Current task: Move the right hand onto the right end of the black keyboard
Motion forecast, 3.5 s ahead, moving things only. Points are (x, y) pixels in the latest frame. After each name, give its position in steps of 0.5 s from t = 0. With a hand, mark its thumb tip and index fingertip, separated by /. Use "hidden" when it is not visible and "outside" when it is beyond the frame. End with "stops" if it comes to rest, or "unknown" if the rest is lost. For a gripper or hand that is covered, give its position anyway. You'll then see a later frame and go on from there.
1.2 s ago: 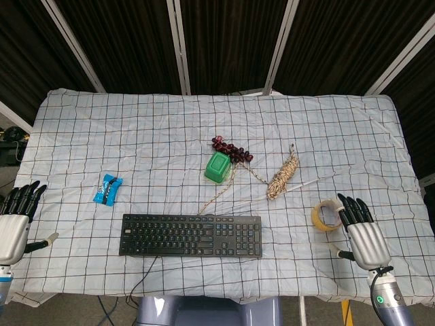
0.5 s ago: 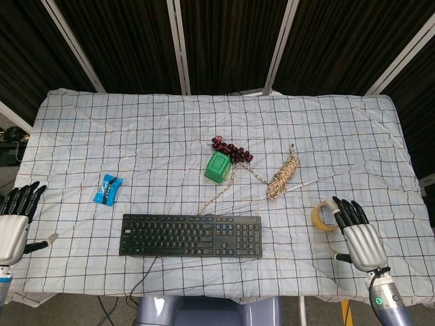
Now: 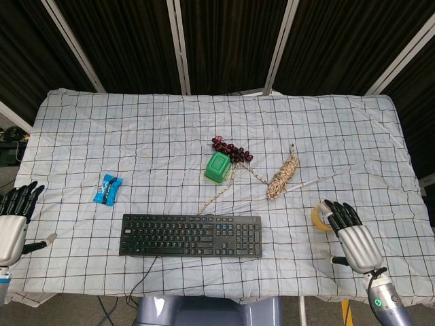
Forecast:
left robot hand: (56, 234)/(43, 186) (55, 234)/(42, 185) (55, 232)/(40, 183) (54, 231)/(39, 183) stops
right robot hand: (322, 251)/(319, 203) (307, 260)/(295, 220) (291, 269)/(273, 236) (274, 272)/(256, 241) (262, 269)/(244, 238) (255, 266)/(239, 237) (251, 267)/(237, 238) (251, 260)/(239, 233)

